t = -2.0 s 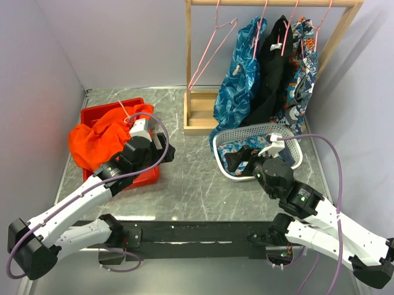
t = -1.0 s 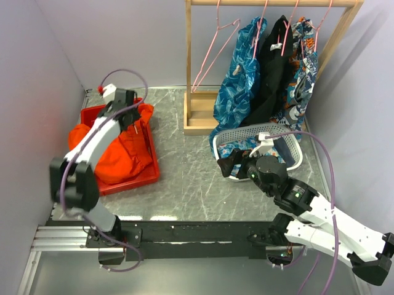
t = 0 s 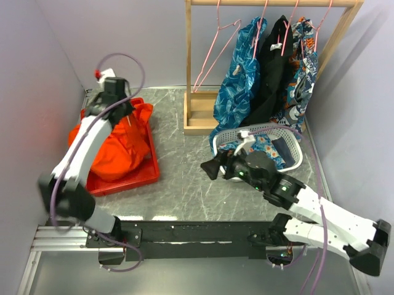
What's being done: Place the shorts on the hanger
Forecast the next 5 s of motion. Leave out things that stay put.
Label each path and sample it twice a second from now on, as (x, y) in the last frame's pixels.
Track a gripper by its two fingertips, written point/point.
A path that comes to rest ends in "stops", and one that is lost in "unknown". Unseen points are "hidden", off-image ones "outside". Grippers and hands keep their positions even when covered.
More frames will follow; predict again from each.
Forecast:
orange shorts: (115, 141) (117, 141) (117, 141) (117, 141) (130, 148) (164, 175) (177, 186) (179, 187) (182, 171) (182, 132) (185, 154)
robot's left gripper: (127, 109)/(127, 109) (121, 112)/(121, 112) (124, 120)/(124, 120) (124, 118)/(124, 118) (111, 84)/(114, 82) (130, 116)/(141, 112) (166, 162)/(175, 163) (176, 175)/(186, 179) (172, 137)/(172, 137) (133, 71)/(133, 71) (144, 138)/(144, 138)
robot's right gripper: (201, 164)/(218, 160) (158, 148)/(176, 146) (137, 160)/(154, 160) (136, 151)/(136, 151) (157, 86)/(157, 86) (185, 185)/(185, 185) (204, 205)/(204, 205) (205, 204)/(205, 204) (213, 177)/(213, 177) (252, 100)/(252, 100) (218, 166)/(225, 163)

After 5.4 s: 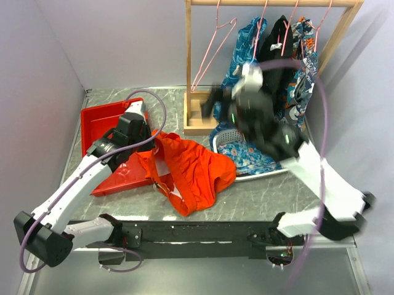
pink wire hanger: (214, 45) (216, 46) (216, 47) (218, 47) (221, 46) (215, 47) (216, 46) (222, 44) (230, 58) (217, 100) (193, 148)
robot's left gripper: (154, 141)/(154, 141) (156, 137)/(156, 137) (156, 137)/(156, 137) (154, 136)/(154, 136) (152, 135)/(152, 135) (151, 135)/(151, 135) (150, 133)/(150, 133) (150, 132)/(150, 132) (150, 131)/(150, 131) stops
robot's right gripper: (202, 103)/(226, 104) (197, 65)/(218, 73) (206, 86)/(217, 89) (205, 72)/(220, 74) (209, 72)/(219, 72) (214, 75)/(222, 75) (217, 73)/(217, 73) (222, 66)/(222, 66) (227, 84)/(227, 84) (215, 168)/(215, 168) (210, 201)/(210, 201)

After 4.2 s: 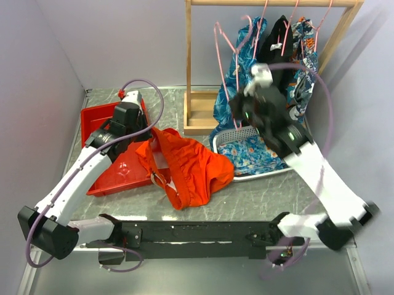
orange shorts: (183, 167) (183, 167) (183, 167) (180, 163) (177, 159) (176, 153) stops
pink wire hanger: (231, 71) (208, 119) (184, 166) (169, 159) (158, 154) (159, 151) (159, 151) (159, 151) (159, 151) (159, 151) (156, 151)
robot's left gripper: (150, 131)/(150, 131) (148, 129)/(148, 129) (149, 129)/(149, 129) (148, 132)/(148, 132) (143, 137)/(150, 136) (140, 141)/(150, 140) (155, 139)/(164, 138) (150, 134)/(159, 132) (150, 133)/(155, 132) (151, 130)/(151, 130) (147, 130)/(147, 130)
robot's right gripper: (229, 102)/(229, 102) (214, 194)/(214, 194) (204, 199)/(204, 199) (178, 187)/(178, 187) (169, 180)/(169, 180) (165, 173)/(165, 173) (162, 173)/(162, 173) (162, 173)/(162, 173) (162, 172)/(162, 172) (158, 173)/(164, 171) (165, 176)/(177, 173)

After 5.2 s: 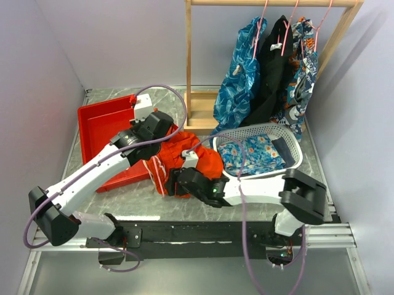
orange shorts: (177, 155) (176, 155) (177, 154) (178, 154) (178, 154) (178, 154) (177, 154) (176, 153) (176, 152) (170, 138) (173, 155)
pink wire hanger: (155, 151) (156, 151) (160, 151) (165, 153) (166, 154) (165, 154) (164, 153) (162, 151) (162, 146) (161, 125) (162, 131)
robot's left gripper: (147, 130)/(147, 130) (148, 130)/(148, 130) (147, 129)/(147, 129) (147, 129)/(147, 129) (149, 128)/(149, 128) (149, 129)/(149, 129) (147, 130)/(147, 130) (143, 131)/(143, 131) (143, 132)/(143, 132) (149, 106)/(149, 106) (162, 118)/(162, 118)
robot's right gripper: (165, 185)/(177, 182) (163, 184)/(173, 183) (177, 186)/(177, 186) (186, 184)/(186, 184) (190, 186)/(190, 186) (186, 186)/(186, 186) (184, 190)/(184, 190) (187, 188)/(187, 188) (184, 180)/(184, 180) (167, 140)/(167, 140) (164, 164)/(179, 158)

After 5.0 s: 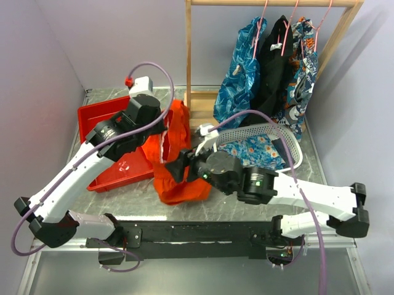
orange shorts: (173, 157) (173, 165) (173, 164) (174, 162) (177, 156) (179, 157) (181, 157) (181, 158) (186, 157) (188, 153) (189, 152)
pink wire hanger: (163, 132) (161, 134) (162, 132) (165, 127) (169, 118) (175, 122) (177, 122) (180, 122) (190, 122) (198, 118) (204, 114)
robot's left gripper: (162, 120)/(162, 120) (162, 126)/(162, 126) (163, 125)/(163, 125) (166, 123)/(166, 123) (171, 107)/(171, 107) (174, 106)/(174, 106) (175, 106)/(175, 106) (174, 105)/(181, 104) (169, 106)/(194, 101) (169, 95)/(194, 93) (178, 95)/(201, 98)
robot's right gripper: (166, 163)/(181, 157) (172, 138)/(187, 136) (188, 122)/(188, 122) (182, 111)/(191, 111) (188, 145)/(201, 140) (161, 170)/(185, 161) (169, 161)/(186, 156) (186, 161)/(186, 161) (203, 163)/(204, 162) (210, 160)/(211, 159) (210, 160)/(211, 159)

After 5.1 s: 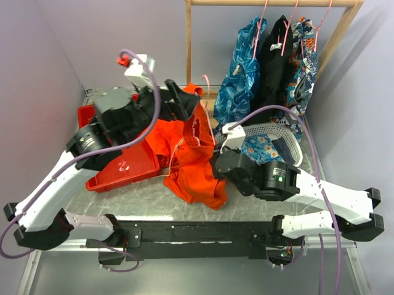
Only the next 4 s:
orange shorts: (189, 152) (232, 119) (221, 126) (206, 102) (213, 102) (210, 100) (209, 100) (208, 102) (208, 104)
pink wire hanger: (204, 114) (270, 78) (222, 74) (226, 44) (232, 42) (220, 41) (219, 43) (218, 45) (217, 48)
robot's left gripper: (176, 93)/(199, 96) (150, 82)/(172, 83) (155, 88)/(177, 88) (152, 88)/(174, 88) (146, 91)/(169, 89) (146, 94)/(169, 92) (144, 94)/(168, 92) (146, 98)/(169, 96) (156, 120)/(179, 119)
robot's right gripper: (211, 159)/(213, 158) (251, 132)/(253, 132) (217, 126)/(218, 126) (214, 94)/(216, 94) (223, 86)/(224, 86) (216, 77)/(218, 77) (214, 75)/(215, 75) (215, 75)/(216, 75) (206, 80)/(225, 81)

